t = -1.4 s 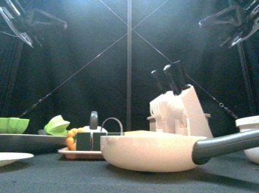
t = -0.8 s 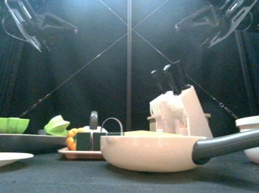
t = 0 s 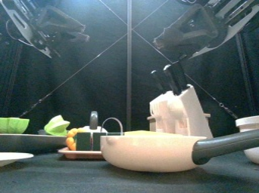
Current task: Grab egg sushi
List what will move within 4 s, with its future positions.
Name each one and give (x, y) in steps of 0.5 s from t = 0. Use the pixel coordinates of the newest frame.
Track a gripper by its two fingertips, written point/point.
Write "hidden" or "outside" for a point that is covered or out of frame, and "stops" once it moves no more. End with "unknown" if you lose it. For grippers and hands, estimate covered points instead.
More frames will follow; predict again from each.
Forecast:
egg sushi: (154, 148) (154, 148) (154, 148) (154, 148) (150, 148) (138, 128) (131, 96) (130, 68) (129, 45)
pink frying pan with gray handle: (165, 152) (165, 152) (165, 152) (165, 152) (165, 152) (163, 152) (161, 152) (159, 152) (157, 152)
left gripper: (84, 28)/(88, 39) (86, 32)/(92, 46) (85, 37)/(90, 50) (78, 42)/(83, 54) (74, 43)/(79, 55) (73, 42)/(78, 55) (72, 45)/(77, 57) (69, 50)/(74, 62) (67, 55)/(72, 66)
right gripper: (155, 41)/(157, 46) (151, 73)/(137, 88) (157, 98)/(139, 109) (163, 127)/(145, 129) (162, 140)/(147, 138) (146, 120)/(136, 116) (137, 88)/(130, 85) (139, 59)/(132, 57) (140, 35)/(134, 34)

